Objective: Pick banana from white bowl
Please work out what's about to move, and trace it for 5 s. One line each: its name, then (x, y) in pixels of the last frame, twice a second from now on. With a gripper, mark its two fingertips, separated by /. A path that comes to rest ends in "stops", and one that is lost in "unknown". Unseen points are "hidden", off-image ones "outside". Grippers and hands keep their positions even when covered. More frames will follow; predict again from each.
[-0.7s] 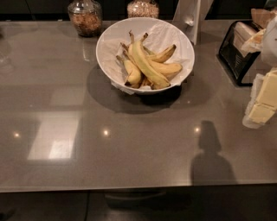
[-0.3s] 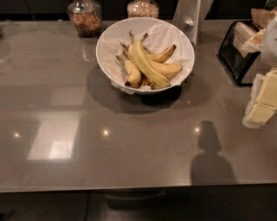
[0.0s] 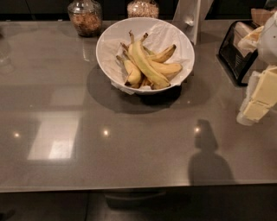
robot gripper: (241, 121)/(238, 46) (212, 107)/(217, 36) (199, 100)/(207, 31) (192, 96)/(202, 28) (175, 86)/(188, 27) (157, 72)/(169, 34) (148, 69)/(158, 41) (142, 70)/(152, 43) (140, 70)/(149, 44) (139, 73)/(146, 49) (140, 75)/(147, 54)

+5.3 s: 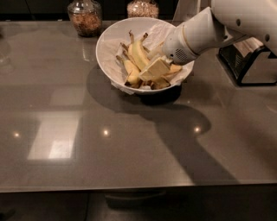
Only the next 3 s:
greenish-yellow banana: (147, 64) (147, 64) (145, 64) (143, 63) (144, 62) (148, 61) (156, 58)
robot gripper: (140, 77)/(148, 56) (143, 80)/(150, 58) (144, 78)/(150, 60) (144, 74)/(148, 60) (143, 71)/(147, 57) (144, 68)/(149, 54) (151, 64)/(156, 50)

